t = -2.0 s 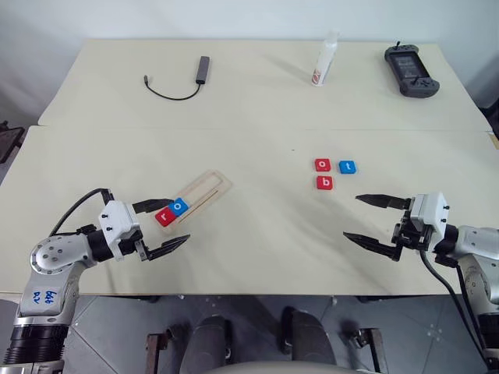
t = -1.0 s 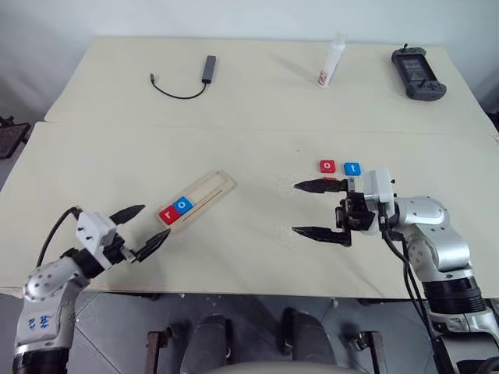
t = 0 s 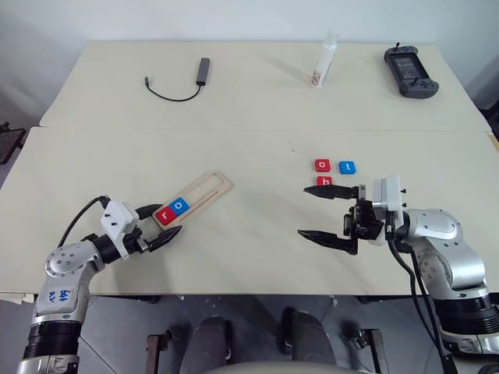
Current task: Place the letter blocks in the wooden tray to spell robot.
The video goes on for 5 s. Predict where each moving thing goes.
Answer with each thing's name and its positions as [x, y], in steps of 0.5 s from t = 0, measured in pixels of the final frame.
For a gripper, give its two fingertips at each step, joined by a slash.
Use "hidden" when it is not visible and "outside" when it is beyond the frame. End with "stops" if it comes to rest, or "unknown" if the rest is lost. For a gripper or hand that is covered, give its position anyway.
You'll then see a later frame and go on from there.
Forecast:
wooden tray: [193, 202] [223, 211] [253, 221] [277, 228] stops
red letter r block: [165, 216] [194, 218] [222, 220] [245, 221] [242, 221] [246, 222] [243, 222] stops
blue letter o block: [179, 206] [208, 213] [238, 219] [261, 224] [259, 223] [262, 224] [260, 224] stops
red letter b block: [324, 182] [325, 183] [327, 183] [327, 184] [324, 182] [328, 184] [326, 183] [336, 185] [345, 186] [358, 207] [357, 223]
left gripper: [163, 205]/[182, 226] [183, 200]/[197, 227] [204, 196]/[212, 227] [213, 193]/[217, 229] [205, 187]/[217, 223] [203, 193]/[219, 225] [205, 192]/[221, 225] [217, 195]/[231, 230] [229, 198]/[240, 235] [235, 202]/[244, 240] [236, 202]/[245, 240]
right gripper: [303, 189]/[297, 231] [355, 206]/[338, 241] [406, 223]/[379, 250] [449, 235]/[414, 256] [395, 169]/[366, 189] [364, 156]/[338, 171] [349, 162]/[326, 173] [351, 174]/[332, 181] [352, 185]/[338, 189] [365, 200]/[352, 214] [365, 208]/[354, 234]

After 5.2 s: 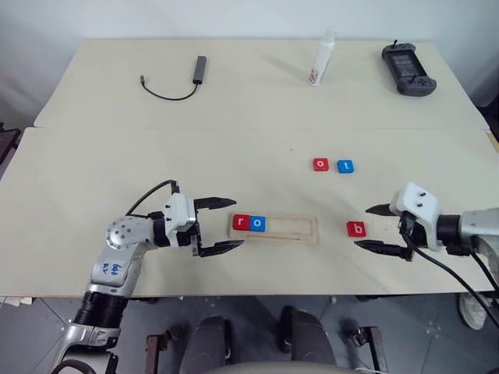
red letter r block: [241, 222] [243, 222] [244, 222] [244, 222] [243, 222] [242, 222] [242, 222] [242, 222] [242, 223] [241, 230] [242, 234]
red letter b block: [356, 229] [333, 224] [302, 218] [279, 221] [276, 223] [276, 223] [275, 227] [273, 231] stops
left gripper: [237, 202]/[245, 241] [234, 206]/[243, 245] [232, 206]/[242, 245] [230, 207]/[241, 246] [229, 206]/[240, 244] [229, 205]/[240, 243] [229, 205]/[240, 243] [230, 204]/[241, 242] [232, 204]/[242, 242] [232, 204]/[242, 242] [224, 206]/[235, 244]
right gripper: [365, 210]/[354, 242] [340, 209]/[335, 234] [308, 210]/[307, 228] [284, 209]/[283, 232] [284, 201]/[282, 229] [285, 202]/[282, 219] [279, 213]/[279, 216] [286, 220]/[286, 223] [306, 233]/[306, 236] [302, 231]/[302, 234] [294, 240]/[294, 243]

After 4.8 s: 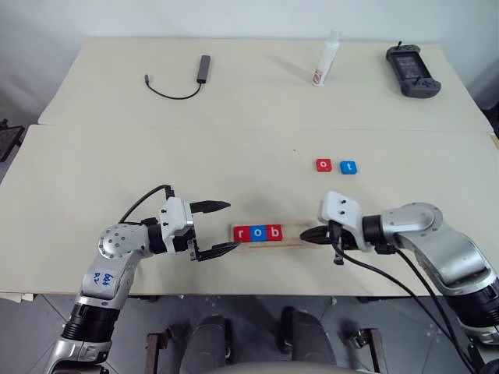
left gripper: [232, 204]/[242, 242] [214, 210]/[225, 246] [211, 212]/[223, 249] [212, 209]/[225, 245] [213, 204]/[224, 240] [217, 199]/[227, 235] [222, 200]/[232, 236] [223, 204]/[234, 240] stops
right gripper: [300, 235]/[300, 238] [284, 248]/[284, 251] [256, 258]/[256, 261] [256, 247]/[256, 250] [319, 226]/[315, 238] [394, 206]/[372, 230] [387, 175]/[360, 194] [358, 155]/[333, 168] [344, 157]/[319, 169] [330, 159]/[306, 169] [322, 153]/[296, 164]

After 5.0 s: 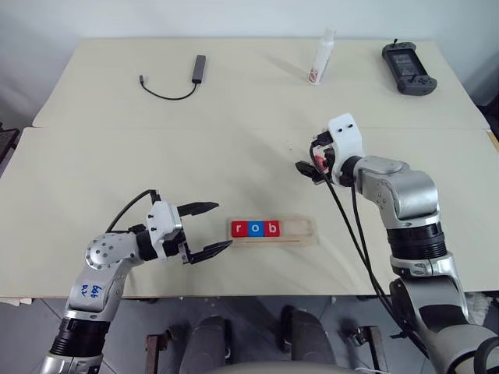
red letter o block: [320, 163] [317, 164] [316, 164] [338, 177] [342, 231] [343, 232] [342, 231] [331, 219] [309, 220] [295, 227] [291, 228]
left gripper: [219, 204]/[233, 241] [220, 205]/[234, 241] [220, 204]/[234, 241] [236, 204]/[246, 243] [248, 207]/[253, 246] [239, 205]/[246, 244] [237, 209]/[244, 249] [232, 207]/[241, 246] [229, 207]/[239, 246] stops
right gripper: [322, 153]/[296, 164] [320, 158]/[295, 170] [324, 164]/[305, 168] [346, 178]/[331, 183] [350, 227]/[331, 232] [359, 201]/[348, 235] [341, 211]/[343, 239] [334, 210]/[336, 228] [314, 205]/[315, 229] [301, 204]/[303, 236] [304, 213]/[305, 233]

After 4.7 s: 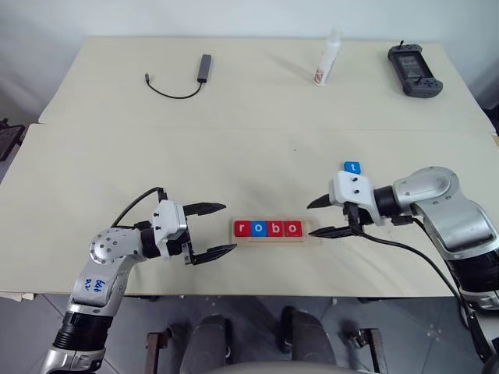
red letter r block: [242, 228] [240, 228] [237, 227] stops
red letter o block: [293, 228] [289, 228] [285, 228] stops
blue letter t block: [352, 168] [352, 168] [352, 168] [354, 168] [353, 168] [352, 168] [352, 168] [352, 188] [347, 217] stops
left gripper: [227, 206]/[238, 245] [225, 206]/[237, 244] [224, 206]/[236, 244] [224, 203]/[236, 241] [224, 200]/[236, 238] [224, 198]/[235, 235] [227, 198]/[240, 236] [235, 201]/[245, 238] [238, 203]/[247, 240] [234, 205]/[243, 243] [231, 207]/[241, 248]
right gripper: [306, 207]/[308, 234] [303, 217]/[303, 233] [299, 227]/[299, 232] [328, 213]/[321, 218] [356, 189]/[338, 197] [385, 165]/[356, 176] [361, 166]/[341, 171] [360, 187]/[344, 191] [359, 207]/[341, 219] [362, 194]/[343, 223] [344, 205]/[343, 235]

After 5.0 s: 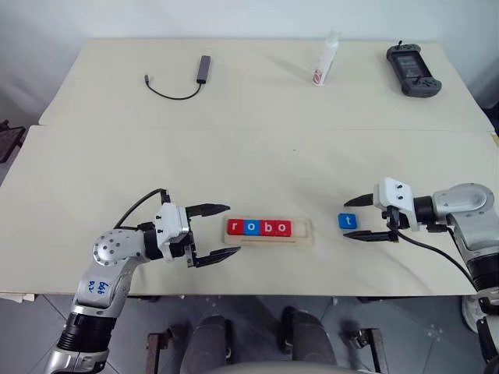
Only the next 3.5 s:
blue letter t block: [347, 221] [326, 222] [311, 225] [305, 227] [299, 228] stops
left gripper: [231, 207]/[241, 248] [231, 206]/[242, 246] [231, 205]/[242, 244] [230, 204]/[241, 243] [228, 204]/[240, 243] [226, 204]/[238, 242] [211, 204]/[224, 239] [182, 194]/[199, 225]
right gripper: [344, 205]/[343, 235] [325, 211]/[325, 233] [313, 216]/[312, 233] [316, 214]/[314, 232] [319, 213]/[317, 231] [311, 224]/[311, 230] [339, 215]/[334, 233] [388, 203]/[367, 237]

